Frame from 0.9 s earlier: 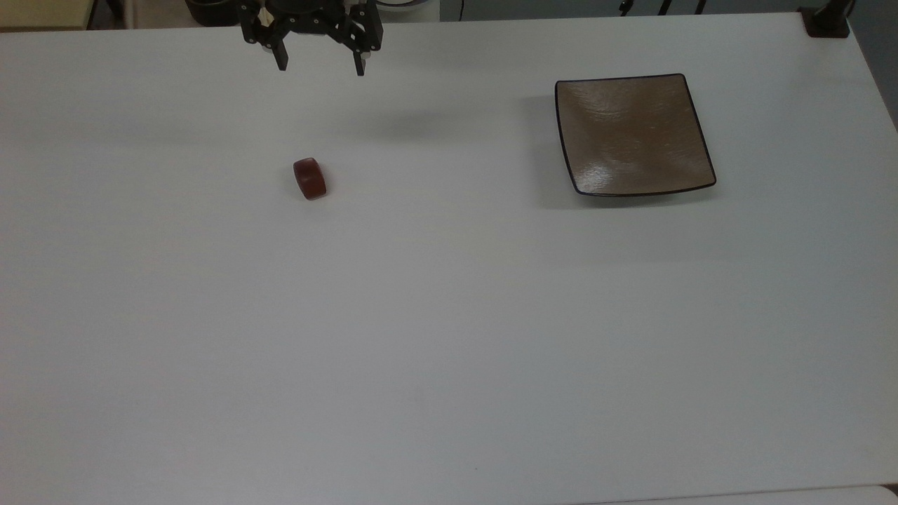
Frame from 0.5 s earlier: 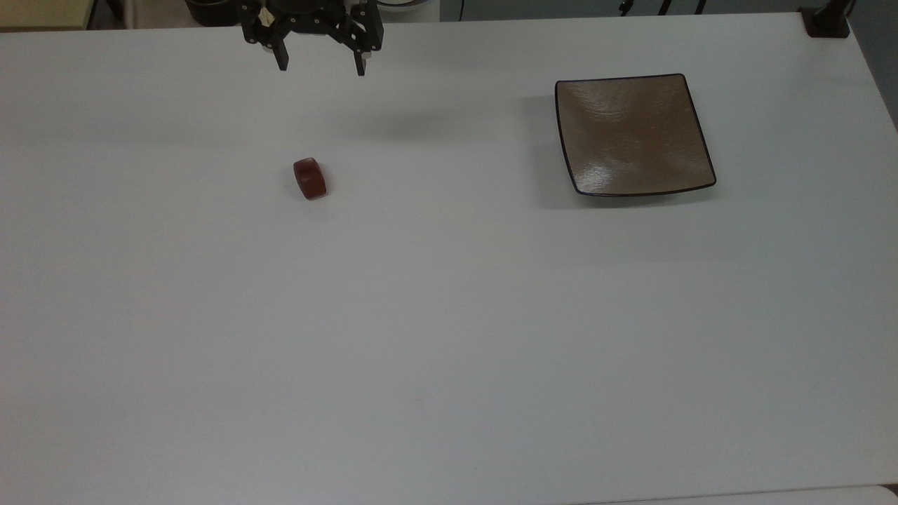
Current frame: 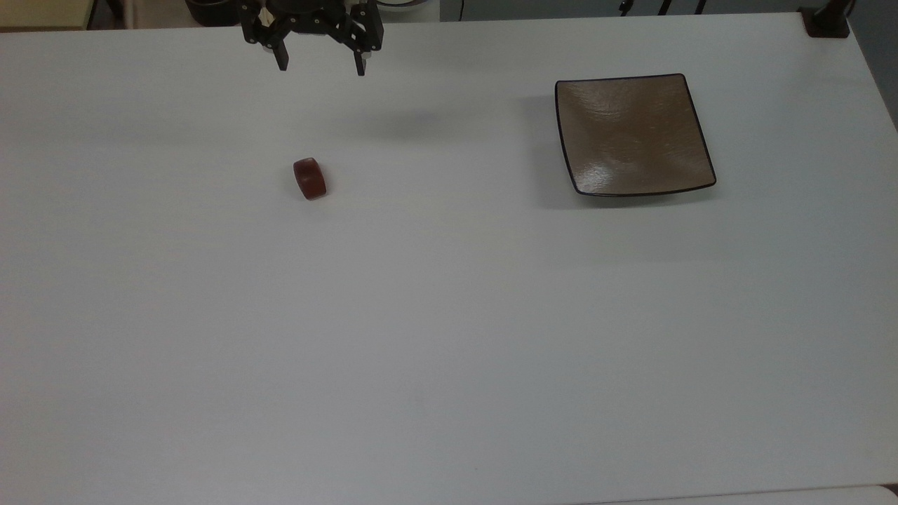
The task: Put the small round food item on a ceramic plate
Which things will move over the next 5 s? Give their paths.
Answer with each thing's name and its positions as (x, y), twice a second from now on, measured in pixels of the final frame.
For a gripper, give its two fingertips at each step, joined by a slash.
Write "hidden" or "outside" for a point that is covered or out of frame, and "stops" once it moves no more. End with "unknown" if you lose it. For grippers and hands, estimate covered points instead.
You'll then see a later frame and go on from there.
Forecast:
small reddish-brown food item: (310, 178) (310, 178) (310, 178) (310, 178) (310, 178) (310, 178) (310, 178) (311, 179) (337, 180) (449, 173) (578, 138)
gripper: (289, 66)/(359, 69) (285, 69)/(356, 65) (248, 79)/(320, 68) (248, 120)/(315, 111) (261, 165)/(322, 154) (273, 188)/(330, 176) (288, 196)/(338, 184) (307, 195)/(322, 192) (327, 194)/(344, 193) (438, 186)/(457, 185) (562, 152)/(582, 150)

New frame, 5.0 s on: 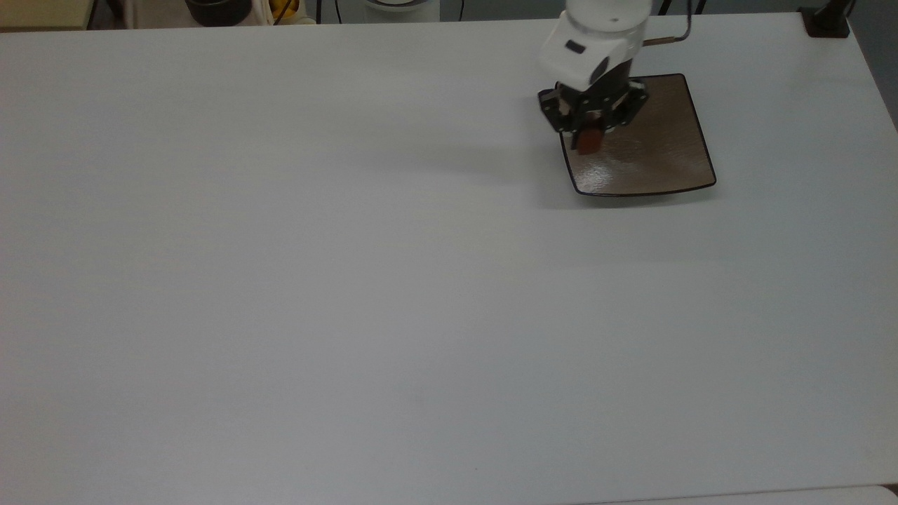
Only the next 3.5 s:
small reddish-brown food item: (591, 135) (633, 142) (639, 145) stops
gripper: (572, 147)/(593, 145) (622, 130)/(651, 124) (611, 126)/(668, 114) (506, 78)/(569, 78) (381, 72)/(447, 79) (309, 56)/(378, 60) (315, 64)/(384, 66) (329, 63)/(397, 67)

